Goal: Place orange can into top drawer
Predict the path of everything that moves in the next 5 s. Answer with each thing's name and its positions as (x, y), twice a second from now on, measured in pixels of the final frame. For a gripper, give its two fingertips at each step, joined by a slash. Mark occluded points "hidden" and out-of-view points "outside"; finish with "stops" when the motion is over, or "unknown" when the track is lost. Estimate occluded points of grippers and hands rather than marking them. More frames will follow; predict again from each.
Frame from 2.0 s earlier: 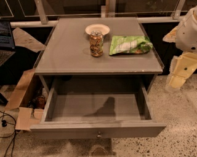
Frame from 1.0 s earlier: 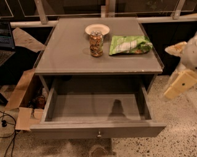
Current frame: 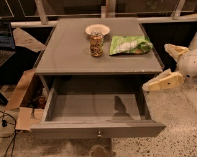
robot gripper: (143, 88)/(165, 46) (140, 85)/(164, 46) (134, 80)/(162, 46) (117, 74)/(142, 41) (104, 69)/(126, 36) (105, 66)/(128, 34) (104, 59)/(128, 29) (100, 57)/(122, 28) (95, 55)/(117, 28) (91, 53)/(112, 27) (90, 53)/(110, 28)

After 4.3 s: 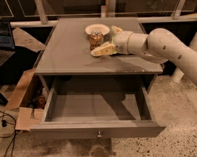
orange soda can: (97, 44) (97, 44) (97, 44) (97, 44) (96, 44) (96, 44) (95, 44) (95, 44) (98, 42) (106, 42) (111, 48)
robot gripper: (92, 53)/(113, 27) (90, 53)/(111, 28) (88, 53)/(108, 28) (87, 53)/(106, 29) (88, 49)/(102, 32) (89, 46)/(99, 35) (89, 46)/(98, 36) (88, 46)/(98, 35) (92, 44)/(102, 32) (100, 45)/(110, 32) (104, 51)/(116, 38)

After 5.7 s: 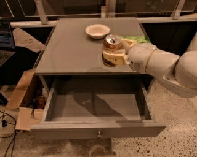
orange soda can: (112, 51) (112, 56) (112, 61) (114, 72) (111, 78) (109, 83) (111, 87) (111, 87) (109, 92) (109, 98) (109, 100)
robot gripper: (103, 53)/(117, 40) (103, 59)/(118, 46) (103, 64)/(119, 51) (104, 74)/(120, 62) (102, 79)/(117, 69) (100, 84)/(114, 73) (103, 89)/(115, 78) (103, 88)/(115, 78) (102, 95)/(113, 83) (102, 100)/(113, 89) (102, 102)/(113, 91)

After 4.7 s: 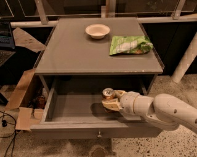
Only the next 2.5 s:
orange soda can: (109, 100) (110, 100) (110, 99) (112, 103) (115, 108) (115, 107)
robot gripper: (102, 102)/(113, 91) (103, 102)/(113, 91) (103, 101)/(114, 90) (101, 106)/(118, 87) (99, 112)/(122, 84) (100, 112)/(122, 85)

